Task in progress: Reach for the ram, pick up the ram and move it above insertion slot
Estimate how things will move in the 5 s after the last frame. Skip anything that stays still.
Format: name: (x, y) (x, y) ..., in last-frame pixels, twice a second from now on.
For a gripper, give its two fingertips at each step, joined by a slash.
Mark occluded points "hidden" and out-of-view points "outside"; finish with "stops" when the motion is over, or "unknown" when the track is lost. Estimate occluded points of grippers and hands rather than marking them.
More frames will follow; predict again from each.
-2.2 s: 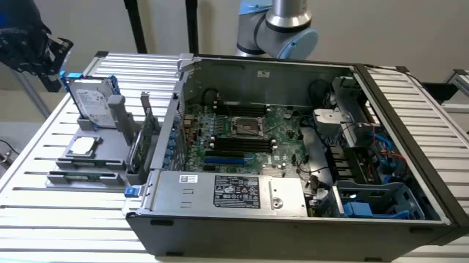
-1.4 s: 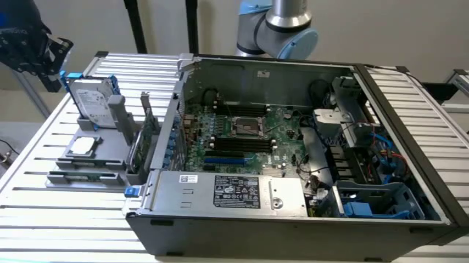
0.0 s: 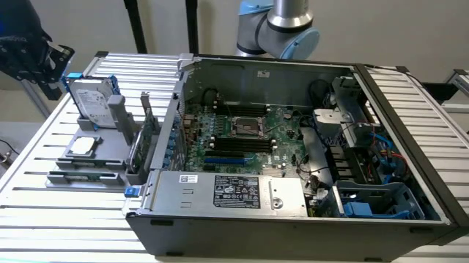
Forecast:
gripper: (57, 97)/(56, 97) (57, 102)/(57, 102) (60, 108)/(60, 108) (62, 114)/(62, 114) (63, 119)/(62, 119) stops

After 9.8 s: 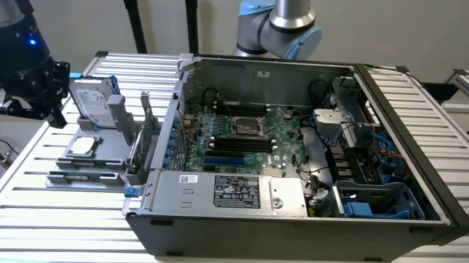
gripper: (61, 127)/(60, 127) (62, 125)/(60, 128) (66, 123)/(57, 133) (69, 126)/(59, 137) (71, 130)/(62, 141) (72, 133)/(64, 144) (74, 137)/(66, 148) (76, 140)/(68, 151) (78, 143)/(70, 154) (79, 147)/(71, 158) (79, 152)/(72, 163)

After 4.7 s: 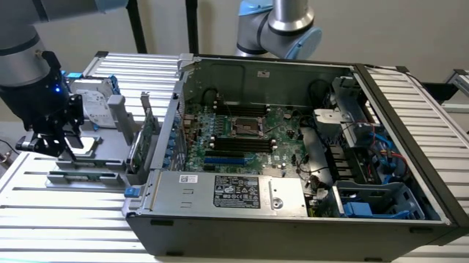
gripper: (79, 149)/(71, 160) (80, 153)/(72, 165) (80, 158)/(73, 169) (81, 161)/(74, 173) (83, 164)/(76, 175) (85, 166)/(78, 177) (86, 167)/(80, 178) (88, 169)/(82, 180) stops

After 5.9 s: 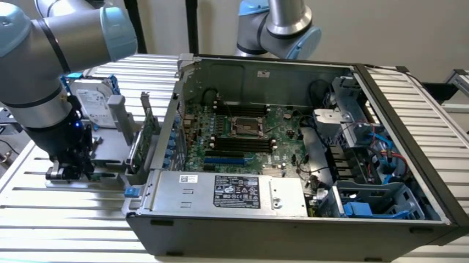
green RAM stick: (85, 177) (85, 177) (85, 176) (85, 176) (85, 176) (85, 175) (84, 174) (83, 173) (82, 171) (80, 167) (76, 161)
gripper: (90, 172)/(86, 182) (88, 175)/(86, 179) (87, 176)/(86, 179) (87, 177)/(86, 178) (87, 177)/(86, 178) (87, 176)/(87, 178) (87, 176)/(87, 178) (87, 175)/(87, 177) (86, 173)/(85, 174) (83, 169)/(83, 171) (80, 164)/(79, 165)

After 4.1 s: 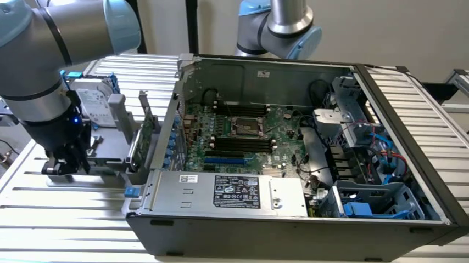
green RAM stick: (82, 171) (79, 166) (76, 160) (73, 153) (74, 146) (75, 138) (78, 130) (86, 121) (96, 115) (110, 111) (123, 106)
gripper: (85, 172)/(85, 174) (83, 168)/(82, 170) (79, 162)/(79, 164) (77, 155)/(76, 157) (76, 148)/(75, 149) (79, 140)/(78, 141) (84, 131)/(83, 133) (91, 122)/(90, 124) (102, 114)/(101, 116) (115, 107)/(114, 109) (128, 103)/(127, 105)

